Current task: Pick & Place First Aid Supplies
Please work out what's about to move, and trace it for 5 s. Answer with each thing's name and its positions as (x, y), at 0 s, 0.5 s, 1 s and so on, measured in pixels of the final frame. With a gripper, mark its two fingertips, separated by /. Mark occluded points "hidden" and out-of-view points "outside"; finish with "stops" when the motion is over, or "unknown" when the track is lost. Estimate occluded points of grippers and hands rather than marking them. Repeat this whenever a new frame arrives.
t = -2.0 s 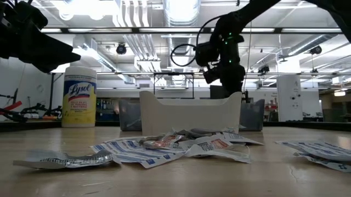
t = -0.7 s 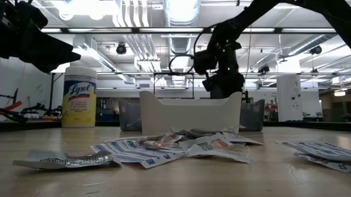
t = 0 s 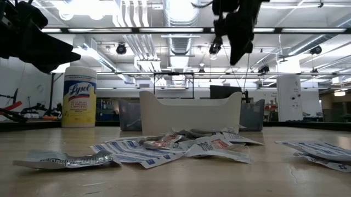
small blue and white packet: (330, 163) (330, 163) (330, 163) (330, 163) (330, 163) (330, 163) (330, 163) (330, 163) (330, 160) (330, 158) (329, 155)
robot's right gripper: (231, 65)/(232, 65) (246, 28)/(246, 28) outside outside (310, 2)/(307, 7) (327, 35)/(313, 49) (323, 100)/(303, 107) (323, 127)/(303, 128) (328, 141)/(307, 140) (342, 157)/(318, 153) (336, 157)/(324, 155)

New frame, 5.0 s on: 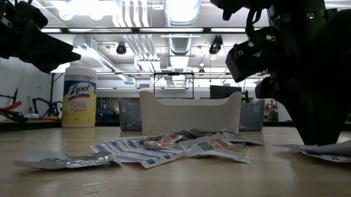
large blue-striped white packet: (320, 148) (320, 148) (326, 139) (322, 125) (337, 80) (287, 1) (217, 2) (220, 14) (228, 38) (237, 64) (233, 75)
robot's left gripper: (78, 61)/(71, 55) (78, 61)/(71, 55) (78, 61)/(71, 56) (78, 62)/(71, 56) (78, 62)/(71, 56) (78, 62)/(71, 56) (78, 62)/(71, 56) (78, 63)/(71, 57) (78, 63)/(71, 58) (79, 66)/(74, 62) (79, 66)/(74, 62)
robot's right gripper: (336, 157)/(324, 155) (331, 157)/(328, 156) (331, 128)/(330, 128) (331, 97)/(331, 97) outside outside outside (236, 8)/(237, 8) (244, 33)/(244, 33) (250, 57)/(250, 57) (248, 66)/(249, 66)

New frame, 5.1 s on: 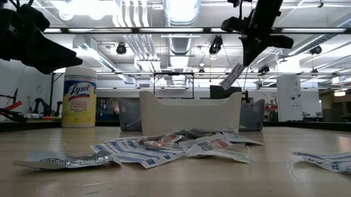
large blue-striped white packet: (232, 76) (226, 93) hidden hidden hidden hidden hidden hidden hidden hidden hidden
robot's left gripper: (79, 66)/(74, 62) (79, 66)/(74, 62) (79, 66)/(74, 62) (79, 66)/(74, 62) (80, 66)/(75, 62) (80, 66)/(75, 62) (80, 66)/(75, 62) (80, 64)/(76, 59) (80, 64)/(76, 59) (82, 62)/(78, 57) (81, 58)/(75, 54)
robot's right gripper: (245, 66)/(245, 66) (235, 84)/(235, 84) (236, 99)/(236, 99) (236, 110)/(236, 110) (233, 107)/(237, 108) (215, 77)/(218, 79) (211, 49)/(213, 52) (239, 37)/(240, 41) (294, 57)/(291, 61) (309, 72)/(304, 75) (306, 77)/(301, 80)

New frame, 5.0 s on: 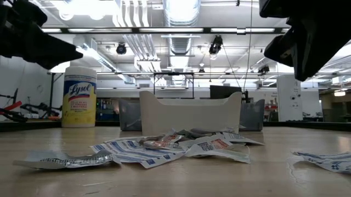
small blue and white packet: (329, 162) (329, 162) (329, 162) (329, 160) (327, 153) (328, 149) hidden hidden hidden hidden (200, 48)
robot's left gripper: (81, 58)/(75, 54) (68, 58)/(54, 51) (67, 61)/(52, 55) (67, 63)/(52, 58) (68, 63)/(53, 57) (70, 62)/(57, 55) (70, 62)/(57, 55) (70, 62)/(57, 55) (70, 63)/(57, 56) (73, 63)/(62, 58) (74, 63)/(62, 58)
robot's right gripper: (306, 77)/(301, 80) (322, 107)/(308, 113) (350, 136)/(323, 141) outside (348, 183)/(342, 181) outside outside outside outside (197, 23)/(197, 23) (202, 48)/(202, 48)

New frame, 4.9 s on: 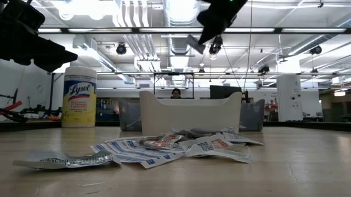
small blue and white packet: (196, 44) (214, 61) (233, 78) (235, 95) hidden hidden hidden hidden hidden hidden hidden
robot's right gripper: (199, 43)/(199, 43) (225, 65)/(225, 65) (233, 78)/(233, 78) (234, 94)/(234, 94) (231, 115)/(231, 115) (229, 120)/(229, 120) (228, 120)/(228, 120) (228, 120)/(227, 119) (223, 99)/(223, 99) (215, 80)/(215, 81) (215, 61)/(215, 61)

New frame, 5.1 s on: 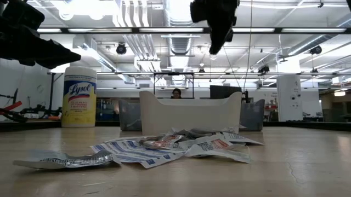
robot's right gripper: (214, 54)/(214, 54) (210, 21)/(210, 21) (223, 3)/(223, 3) (235, 22)/(236, 22) (252, 54)/(252, 54) (245, 75)/(248, 76) (235, 91)/(250, 98) (229, 104)/(246, 112) (228, 116)/(245, 124) (229, 121)/(245, 129) (226, 129)/(242, 137)

